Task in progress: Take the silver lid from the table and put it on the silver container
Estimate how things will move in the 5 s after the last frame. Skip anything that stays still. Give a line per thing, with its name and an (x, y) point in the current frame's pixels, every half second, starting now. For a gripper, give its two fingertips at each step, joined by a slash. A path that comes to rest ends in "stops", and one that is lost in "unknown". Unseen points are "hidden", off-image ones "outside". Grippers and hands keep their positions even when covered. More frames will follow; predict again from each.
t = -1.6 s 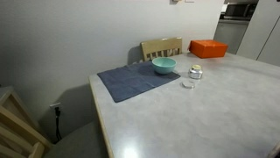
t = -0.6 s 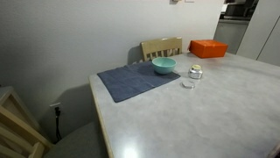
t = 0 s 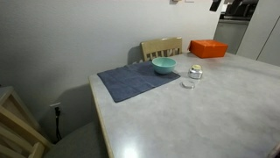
gripper: (229, 13)/(213, 11) (222, 36)/(206, 37) (224, 51)/(208, 52) (220, 46)/(204, 47) (216, 56)/(200, 59) (206, 70)/(191, 73) (198, 76)/(183, 79) (194, 74)/(180, 76) (198, 78)/(184, 79) (198, 81)/(184, 83) (196, 83)/(181, 84)

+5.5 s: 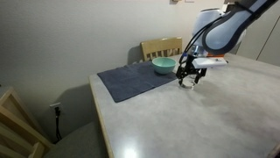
silver lid: (188, 85) (187, 86) (186, 86) (187, 79) (187, 70) (191, 66) (196, 64) (202, 62) (202, 60) (201, 57) (197, 60)
gripper: (195, 83)/(181, 84) (196, 84)/(182, 86) (193, 84)/(182, 86) (194, 84)/(184, 86) (192, 71)/(182, 74) (198, 53)/(187, 55) (207, 53)/(196, 53) (208, 60)/(197, 61) (207, 60)/(196, 61) (206, 55)/(195, 55) (202, 59)/(192, 59)

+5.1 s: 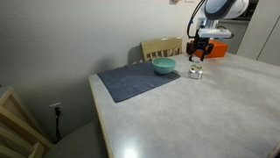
silver lid: (196, 61) (193, 66) (194, 67) (196, 67) (198, 68) (198, 68) (197, 68) (196, 68) (195, 69) (195, 69) (197, 70)
gripper: (201, 61)/(191, 61) (198, 65)/(188, 65) (198, 67)/(188, 67) (203, 64)/(192, 64) (205, 66)/(194, 65) (204, 66)/(193, 66) (203, 65)/(192, 64) (201, 66)/(191, 66) stops

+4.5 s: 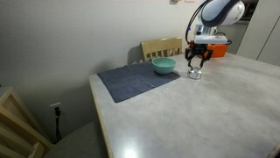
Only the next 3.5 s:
silver lid: (195, 69) (197, 70) (200, 72) (202, 73) (202, 73) (198, 72) stops
silver container: (195, 73) (197, 74) (199, 76) (201, 77) (201, 77) (197, 75) stops
gripper: (200, 66)/(190, 66) (201, 67)/(190, 67) (204, 69)/(193, 68) (208, 71)/(196, 71) (208, 72)/(197, 71) (204, 70)/(193, 69) (204, 70)/(192, 69) (207, 65)/(190, 66)

